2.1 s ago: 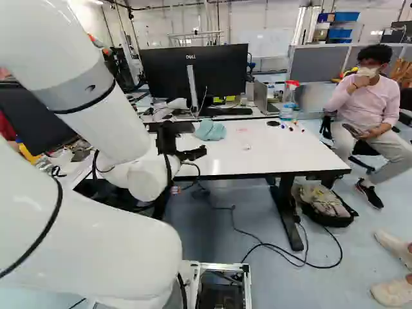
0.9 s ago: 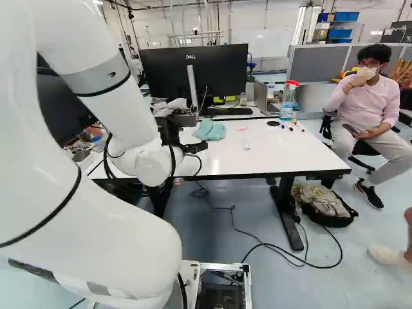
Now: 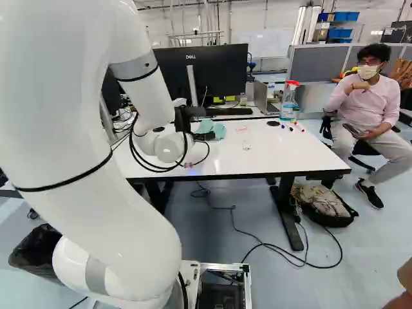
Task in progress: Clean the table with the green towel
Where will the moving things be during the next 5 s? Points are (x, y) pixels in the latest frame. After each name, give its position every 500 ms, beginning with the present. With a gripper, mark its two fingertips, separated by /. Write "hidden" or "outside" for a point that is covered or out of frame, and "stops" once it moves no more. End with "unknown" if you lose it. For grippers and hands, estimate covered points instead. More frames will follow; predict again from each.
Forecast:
green towel: (210, 131) (210, 131) (210, 131) (210, 131) (210, 131) (210, 131) (210, 131) (210, 131) (211, 130) (216, 125) (223, 123)
robot's right gripper: (188, 134)/(213, 134) (194, 124)/(218, 125) (199, 117)/(222, 118) (204, 119)/(226, 120) (205, 124)/(227, 125) (205, 129)/(226, 130) (205, 131)/(225, 132) (212, 132)/(219, 132) (214, 130)/(217, 131) (217, 124)/(221, 124) (225, 120)/(229, 120)

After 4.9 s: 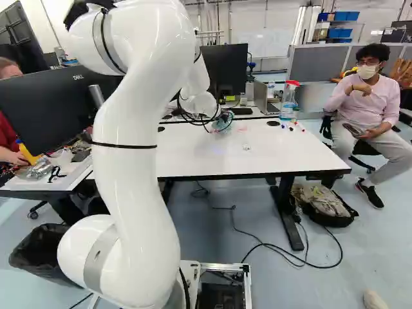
green towel: (222, 123) (230, 122) (235, 123) (236, 124) (236, 125) (236, 126) (236, 127) (238, 127) (243, 126) (247, 126) (247, 128)
robot's right gripper: (224, 120)/(228, 120) (232, 119)/(236, 119) (237, 120)/(241, 120) (237, 122)/(241, 123) (237, 125)/(241, 126) (236, 128)/(240, 128) (236, 128)/(240, 129) (237, 127)/(240, 127) (243, 125)/(247, 126) (250, 126)/(254, 127) (249, 129)/(253, 130)

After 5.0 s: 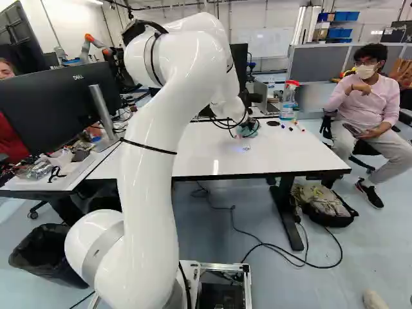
green towel: (247, 128) (241, 129) (234, 127) (236, 125) (243, 124) (246, 126) (242, 129) (237, 128) (232, 127) (230, 127) (225, 130)
robot's right gripper: (249, 129)/(253, 130) (242, 130)/(245, 130) (235, 129)/(239, 129) (238, 126)/(241, 126) (244, 124)/(248, 125) (247, 127)/(251, 127) (243, 130)/(247, 130) (236, 130)/(240, 131) (234, 128)/(238, 128) (231, 127)/(235, 128) (226, 131)/(230, 131)

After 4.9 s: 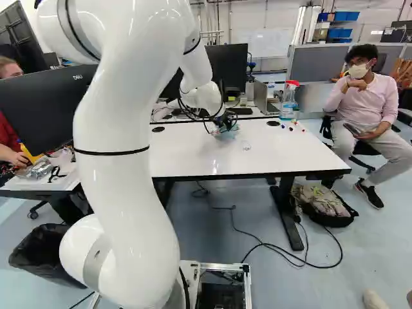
green towel: (226, 129) (219, 133) (217, 135) (216, 135) (223, 133) (231, 130) (239, 127) (243, 133) (246, 140) (246, 142) (245, 144)
robot's right gripper: (227, 130)/(231, 130) (220, 134)/(224, 134) (217, 137)/(221, 138) (217, 137)/(222, 138) (221, 131)/(225, 132) (231, 126)/(236, 127) (240, 127)/(244, 127) (243, 132)/(248, 133) (246, 139)/(251, 140) (246, 141)/(251, 142) (245, 144)/(250, 145)

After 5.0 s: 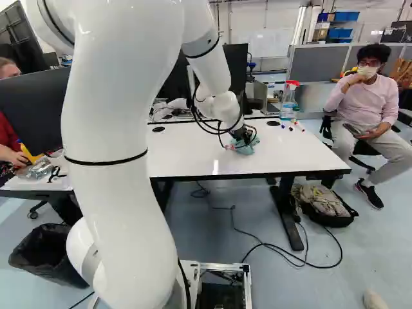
green towel: (245, 144) (245, 144) (244, 140) (252, 140) (255, 144) (250, 143) (245, 142) (242, 142) (246, 143) (250, 144) (246, 147)
robot's right gripper: (245, 144)/(250, 145) (245, 144)/(250, 145) (244, 140)/(249, 141) (253, 140)/(257, 142) (256, 145)/(260, 146) (249, 148)/(253, 149) (241, 145)/(246, 146) (242, 140)/(246, 141) (250, 140)/(255, 141) (251, 145)/(256, 146) (247, 148)/(251, 149)

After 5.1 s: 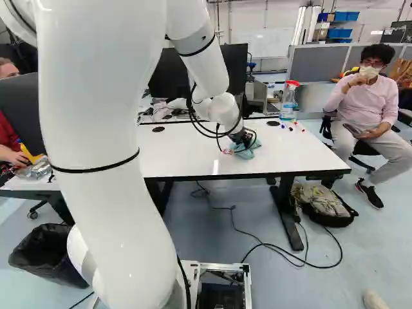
green towel: (245, 147) (240, 145) (238, 143) (236, 143) (234, 142) (224, 147) (220, 149) (221, 148) (231, 142) (242, 141) (245, 143)
robot's right gripper: (245, 148)/(249, 149) (239, 145)/(244, 146) (243, 141)/(247, 142) (244, 139)/(248, 139) (235, 140)/(240, 141) (224, 146)/(229, 147) (221, 149)/(225, 150) (221, 149)/(226, 150) (232, 142)/(237, 143) (243, 140)/(248, 141) (246, 141)/(251, 142)

